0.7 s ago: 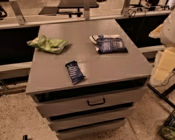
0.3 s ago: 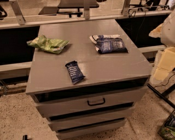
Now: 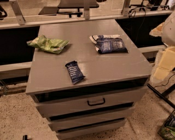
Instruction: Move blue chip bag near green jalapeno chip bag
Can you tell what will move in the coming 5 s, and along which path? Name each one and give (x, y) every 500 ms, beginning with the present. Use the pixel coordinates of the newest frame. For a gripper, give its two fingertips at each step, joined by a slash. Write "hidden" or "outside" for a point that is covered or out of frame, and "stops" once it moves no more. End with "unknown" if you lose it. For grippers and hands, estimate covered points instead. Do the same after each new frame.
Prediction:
robot gripper: (154, 81)/(150, 34) (151, 67)/(147, 23) (143, 58)/(140, 18) (133, 52)/(131, 17) (123, 45)/(122, 17) (118, 49)/(120, 23) (115, 53)/(118, 28) (114, 57)/(118, 33) (113, 57)/(117, 36) (112, 56)/(115, 38) (111, 54)/(113, 42)

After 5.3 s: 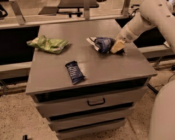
blue chip bag: (106, 45) (106, 44) (105, 43) (101, 36) (94, 31) (86, 29) (74, 30) (67, 31) (65, 34) (65, 35) (66, 36)
robot gripper: (111, 52)/(113, 43) (111, 50)/(113, 42) (111, 47)/(112, 40) (107, 39)/(109, 32) (101, 35)/(103, 27) (93, 32)/(94, 25) (81, 33)/(82, 26) (75, 34)/(76, 27) (73, 36)/(74, 28) (72, 41)/(72, 26) (73, 43)/(74, 19)

